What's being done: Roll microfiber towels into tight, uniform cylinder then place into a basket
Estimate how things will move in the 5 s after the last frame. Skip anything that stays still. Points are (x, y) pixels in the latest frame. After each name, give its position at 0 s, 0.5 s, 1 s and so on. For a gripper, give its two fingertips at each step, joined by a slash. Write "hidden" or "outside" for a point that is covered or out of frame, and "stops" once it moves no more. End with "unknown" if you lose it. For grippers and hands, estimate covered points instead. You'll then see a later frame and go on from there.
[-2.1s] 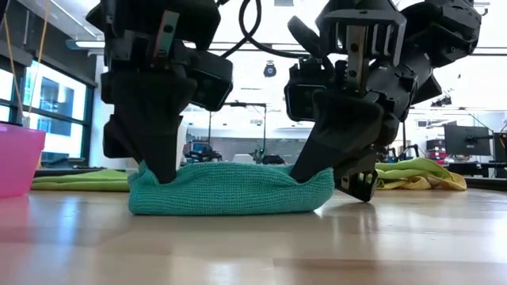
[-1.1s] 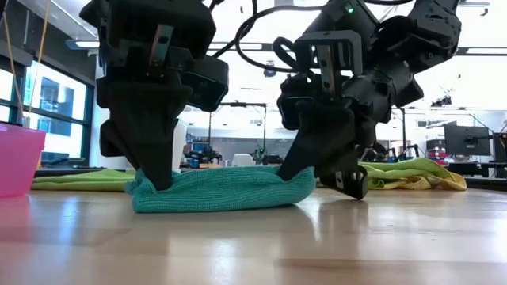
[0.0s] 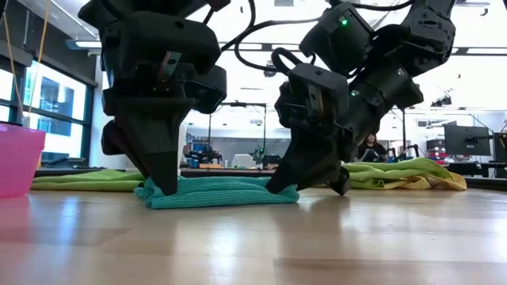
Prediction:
teal microfiber towel: (217, 192) (204, 185) (206, 185) (206, 187) (206, 189) (208, 191) (211, 192) (213, 192) (217, 185) (220, 184) (221, 191)
left gripper: (170, 194)/(161, 191) (147, 198)/(142, 193) (149, 198)/(144, 193) (151, 198)/(145, 193) (153, 197)/(148, 193) (159, 195)/(154, 192) (164, 193)/(161, 190) (164, 188)/(164, 185) (167, 159)/(171, 154) (193, 129)/(193, 120) (174, 206)/(183, 185)
right gripper: (271, 191)/(278, 188) (276, 151)/(285, 158) (287, 138)/(271, 133) (273, 157)/(259, 145) (272, 182)/(260, 167) (276, 189)/(269, 175) (281, 196)/(277, 182) (282, 198)/(281, 185) (285, 198)/(286, 185) (288, 196)/(291, 186) (289, 196)/(293, 187)

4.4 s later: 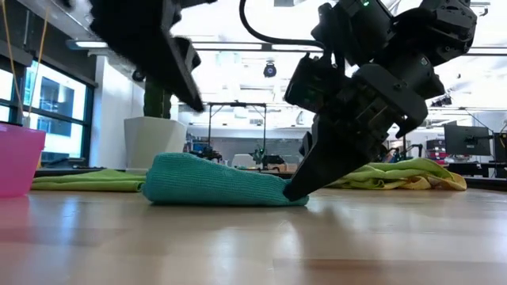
teal microfiber towel: (219, 183) (222, 191) (219, 194) (215, 187) (210, 190) (203, 193) (193, 192) (192, 191) (191, 187) (189, 184) (192, 191)
left gripper: (198, 109)/(195, 104) (175, 207)/(185, 184) (171, 201)/(174, 188) (163, 188)/(164, 186) (164, 195)/(162, 190) (158, 198)/(157, 192) (144, 200)/(144, 192) (145, 200)/(145, 192) stops
right gripper: (288, 196)/(291, 186) (288, 196)/(292, 187) (295, 197)/(299, 188) (296, 174)/(303, 183) (287, 175)/(296, 183) (280, 179)/(287, 179) (281, 160)/(276, 151) (290, 161)/(269, 145) (274, 154)/(256, 139) (258, 147)/(243, 133) (281, 173)/(260, 159)

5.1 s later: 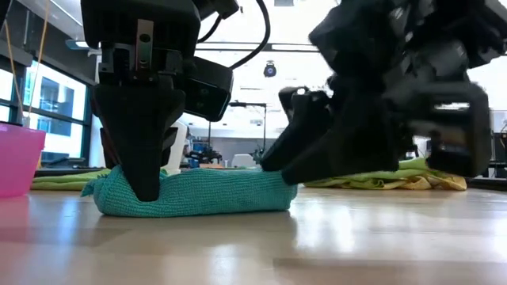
teal microfiber towel: (193, 192) (189, 194) (190, 194) (189, 194) (187, 190) (187, 185) (190, 183) (196, 182) (205, 186) (206, 186) (207, 192)
left gripper: (149, 200)/(147, 192) (151, 199)/(149, 192) (154, 199)/(152, 192) (154, 199)/(153, 191) (163, 174)/(163, 167) (172, 136)/(176, 135) (158, 136)/(175, 138) (140, 171)/(163, 162) (139, 175)/(162, 163) (158, 163)/(181, 150) (128, 198)/(154, 179)
right gripper: (286, 178)/(264, 165) (273, 198)/(258, 180) (271, 203)/(264, 185) (264, 200)/(265, 184) (263, 199)/(266, 184) (262, 196)/(267, 183) (256, 183)/(264, 178) (252, 175)/(261, 173) (262, 185)/(269, 179) (267, 192)/(274, 183) (267, 192)/(274, 183)

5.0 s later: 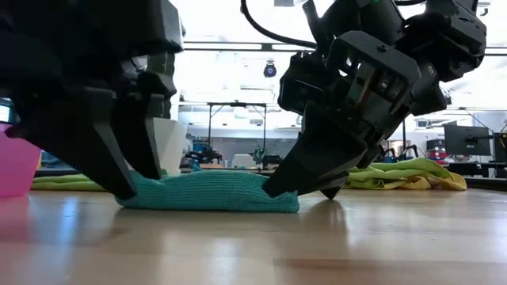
teal microfiber towel: (207, 192) (203, 192) (198, 190) (196, 192) (200, 197) (204, 195) (204, 183) (208, 187) (209, 188) (209, 188) (208, 197)
left gripper: (128, 198)/(154, 179) (124, 199)/(147, 189) (129, 181)/(153, 184) (134, 184)/(154, 186) (136, 204)/(151, 194) (139, 205)/(154, 196) (143, 206)/(157, 196) stops
right gripper: (267, 192)/(274, 183) (270, 190)/(277, 183) (276, 186)/(284, 182) (281, 185)/(289, 182) (297, 185)/(292, 175) (329, 179)/(295, 157) (303, 143)/(277, 120) (330, 133)/(302, 120) (355, 97)/(317, 100) (324, 130)/(276, 121) (305, 188)/(267, 165)

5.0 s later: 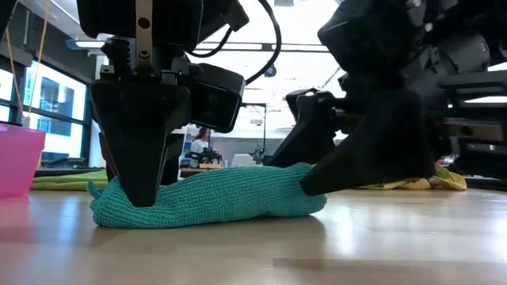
teal microfiber towel: (208, 197) (215, 195) (212, 193) (215, 192) (215, 194) (213, 198) (210, 199) (208, 197) (208, 191) (208, 184) (207, 181)
left gripper: (143, 206)/(158, 196) (154, 204)/(165, 196) (154, 204)/(165, 196) (155, 203)/(165, 196) (155, 203)/(165, 196) (155, 203)/(165, 196) (154, 203)/(164, 195) (152, 195)/(165, 189) (157, 162)/(177, 164) (162, 129)/(188, 140) (149, 144)/(175, 146)
right gripper: (305, 188)/(267, 165) (311, 211)/(294, 173) (311, 180)/(294, 152) (333, 141)/(296, 129) (326, 162)/(288, 147) (306, 196)/(277, 174) (292, 212)/(280, 184) (281, 202)/(286, 182) (279, 194)/(289, 181) (278, 185)/(291, 180) (273, 173)/(288, 176)

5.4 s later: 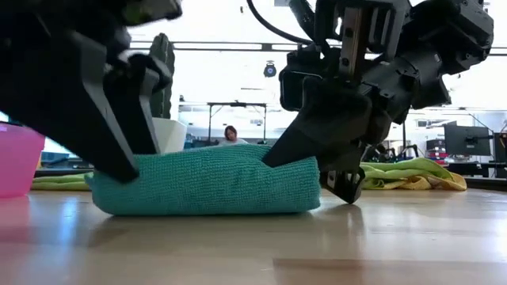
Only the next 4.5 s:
teal microfiber towel: (206, 181) (215, 189) (238, 201) (231, 195) (226, 190) (228, 194) (228, 196) (235, 197) (251, 198) (278, 192)
left gripper: (129, 180)/(151, 168) (125, 207)/(143, 185) (144, 214)/(157, 190) (144, 209)/(159, 190) (150, 204)/(162, 191) (157, 204)/(167, 191) (161, 202)/(169, 190) (164, 198)/(175, 187) (167, 195)/(184, 182) (193, 176)/(199, 167)
right gripper: (267, 162)/(283, 171) (281, 166)/(297, 175) (327, 203)/(311, 176) (343, 153)/(314, 137) (357, 127)/(318, 116) (328, 184)/(297, 163) (326, 201)/(300, 181) (321, 208)/(309, 187) (329, 206)/(323, 185) (328, 193)/(329, 186)

